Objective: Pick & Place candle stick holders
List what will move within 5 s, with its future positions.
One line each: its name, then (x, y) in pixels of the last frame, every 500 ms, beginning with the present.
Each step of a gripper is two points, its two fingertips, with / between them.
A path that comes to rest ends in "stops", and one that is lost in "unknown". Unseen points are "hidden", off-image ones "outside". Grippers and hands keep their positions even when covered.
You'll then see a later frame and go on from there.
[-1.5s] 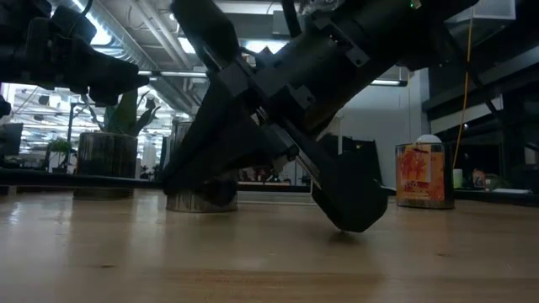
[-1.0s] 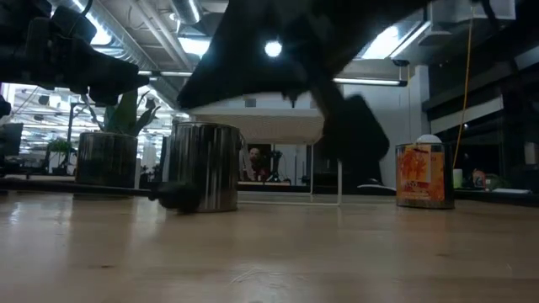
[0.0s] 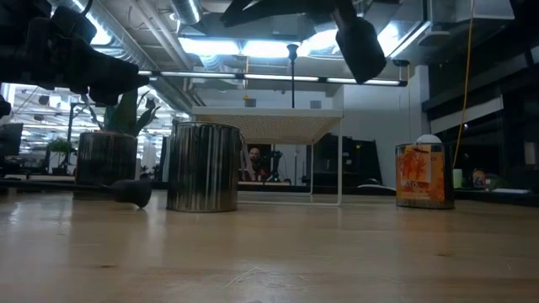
robot's left gripper: (148, 82)/(139, 73) (148, 82)/(139, 73) (148, 82)/(139, 73) (148, 82)/(139, 73) (148, 82)/(139, 73) (148, 82)/(139, 73) (150, 84)/(144, 69) (141, 63)/(131, 46) (117, 63)/(107, 51) (96, 85)/(93, 80) (127, 20)/(127, 20)
robot's right gripper: (225, 7)/(225, 8) (194, 45)/(194, 45) (194, 63)/(200, 71) (218, 99)/(219, 100) (186, 60)/(190, 66) (180, 50)/(183, 55) (180, 51)/(184, 56) (182, 54)/(186, 59) (188, 61)/(191, 66) stops

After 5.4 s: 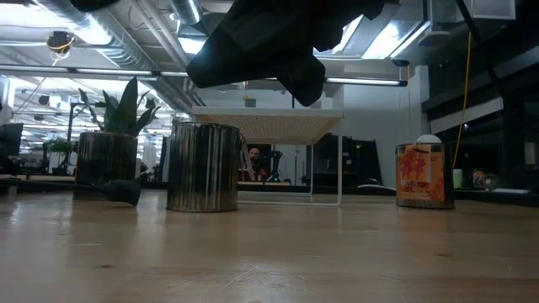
black candlestick holder: (61, 187) (61, 187) (61, 187) (61, 187) (61, 187) (61, 187) (61, 187) (61, 187) (61, 187) (63, 188) (73, 193)
robot's left gripper: outside outside outside outside outside outside outside outside outside outside (56, 1)/outside

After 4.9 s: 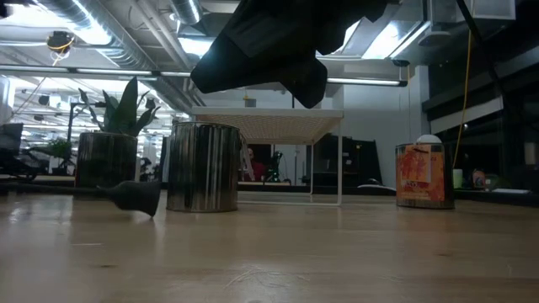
black candlestick holder: (70, 191) (83, 197) (96, 200) (101, 200) stops
black candlestick holder: hidden (136, 49) (163, 45) (211, 35) (248, 28) (267, 30) (266, 33) (261, 41) (260, 60) (261, 73) (263, 82)
robot's left gripper: (11, 7)/(11, 6) (123, 0)/outside outside outside outside outside outside (252, 13)/(253, 12) (256, 42)/(256, 42) (263, 71)/(264, 70) (262, 88)/(263, 88)
robot's right gripper: (191, 66)/(194, 71) (192, 66)/(194, 71) (215, 75)/(217, 80) (278, 53)/(278, 56) outside outside outside (462, 36)/(460, 37) (447, 53)/(443, 54) (442, 65)/(437, 67) (444, 72)/(439, 75)

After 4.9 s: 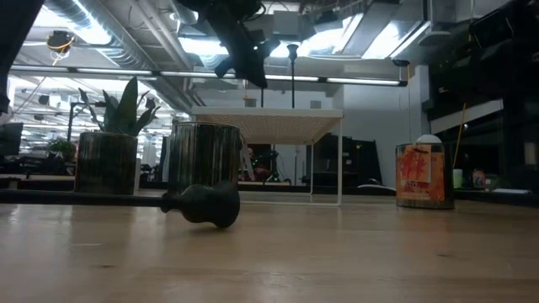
robot's left gripper: (263, 88)/(264, 87) (261, 88)/(264, 87) (259, 89)/(266, 87) (251, 79)/(260, 76) (229, 64)/(239, 58) (235, 45)/(244, 36) (233, 13)/outside outside (133, 65)/(140, 35) (110, 162)/(121, 155) (137, 199)/(154, 193)
robot's right gripper: (444, 72)/(439, 74) (444, 73)/(439, 76) (445, 75)/(439, 77) (446, 81)/(441, 83) (435, 89)/(431, 90) (419, 101)/(417, 102) (438, 65)/(433, 67) stops

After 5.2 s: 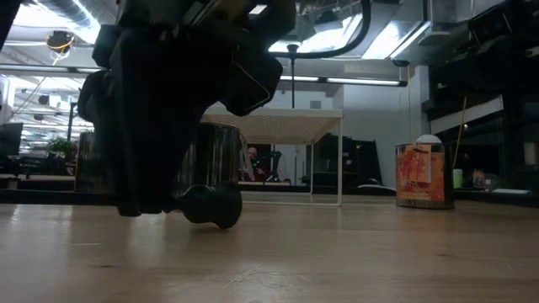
black candlestick holder: (104, 201) (111, 193) (105, 163) (49, 45) (241, 8) (298, 12) (301, 30) (294, 46) (286, 57) (278, 65) (273, 69)
robot's left gripper: (132, 213)/(147, 211) (134, 212)/(141, 211) (163, 174)/(163, 174) outside outside outside outside (301, 26)/(301, 26) (286, 33)/(287, 33) (276, 43)/(277, 43) (272, 50)/(273, 49)

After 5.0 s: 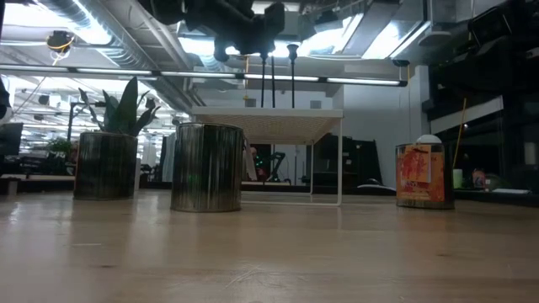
robot's left gripper: (272, 50)/(273, 49) (270, 57)/(271, 57) (272, 60)/(273, 59) (274, 60)/(276, 59) (271, 61)/(280, 57) (275, 54)/(286, 49) (268, 37)/(278, 32) (266, 23)/(277, 17) (267, 23)/(277, 16) (260, 20)/(274, 13) (250, 32)/(268, 21)

